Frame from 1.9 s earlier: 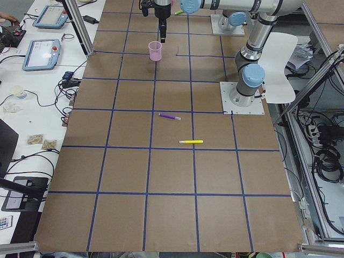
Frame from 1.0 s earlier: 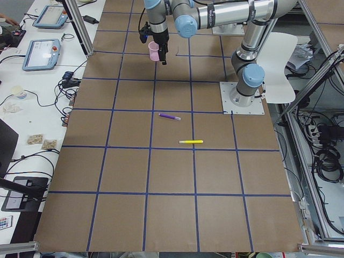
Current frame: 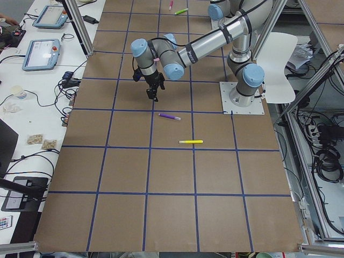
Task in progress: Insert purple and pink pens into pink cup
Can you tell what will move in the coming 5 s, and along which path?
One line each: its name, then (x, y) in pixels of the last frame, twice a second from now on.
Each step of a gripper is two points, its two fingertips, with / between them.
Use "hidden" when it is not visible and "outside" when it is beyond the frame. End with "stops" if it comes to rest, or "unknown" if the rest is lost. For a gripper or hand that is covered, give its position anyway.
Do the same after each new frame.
robot's left gripper: (157, 102)/(164, 91) (158, 113)/(164, 102) (160, 120)/(164, 108) (159, 121)/(163, 110) (160, 120)/(163, 109) (160, 120)/(163, 110) (161, 118)/(163, 112) (161, 118)/(163, 113) (162, 117)/(163, 114) stops
robot's right gripper: outside outside (176, 1)/(167, 1) (176, 3)/(168, 3) (174, 4)/(169, 4) stops

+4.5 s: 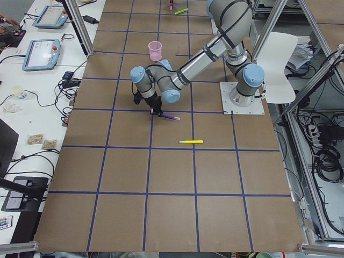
purple pen: (169, 117) (169, 116) (168, 115) (167, 113) (165, 108) (163, 103) (162, 99) (161, 96) (161, 94) (161, 93) (152, 79)
pink pen: (171, 5) (171, 3) (170, 2) (169, 2) (164, 10) (159, 18) (157, 25) (156, 32) hidden hidden (154, 49)
robot's left gripper: (161, 116)/(162, 114) (160, 115)/(161, 113) (159, 114)/(160, 112) (159, 114)/(160, 112) (158, 112)/(159, 110) (154, 103)/(155, 101) (153, 98)/(154, 95) (152, 93)/(153, 91) (153, 93)/(153, 91) (152, 91)/(153, 89) (144, 80)/(145, 78)
robot's right gripper: (173, 5)/(171, 4) (173, 5)/(171, 5) (173, 4)/(171, 4) outside outside (162, 6)/(160, 6) (158, 28)/(157, 27) (157, 29)/(155, 28) (161, 33)/(159, 32) (161, 35)/(158, 33) (155, 18)/(148, 11)

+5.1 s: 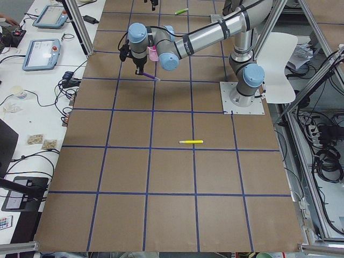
purple pen: (150, 76) (145, 57) (140, 39) (149, 41) (151, 45) (152, 47) (152, 46) (152, 45) (151, 44) (152, 47) (154, 50)
robot's left gripper: (141, 75)/(142, 73) (132, 47)/(133, 44) (132, 39)/(132, 37) (139, 41)/(138, 38) (142, 46)/(141, 43) (142, 47)/(142, 44) (143, 44)/(143, 42) (142, 41)/(142, 39) (144, 40)/(144, 38) (145, 43)/(145, 41) (146, 46)/(146, 39)
robot's right gripper: (154, 12)/(147, 5) outside outside stops

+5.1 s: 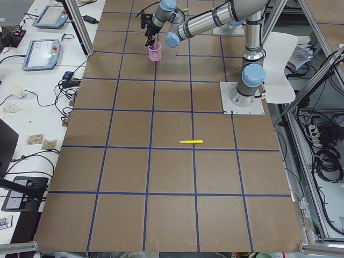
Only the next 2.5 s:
robot's left gripper: (146, 46)/(146, 38) (144, 45)/(142, 33) (150, 46)/(150, 35) (164, 42)/(164, 31) (160, 40)/(161, 29) (156, 38)/(158, 28)

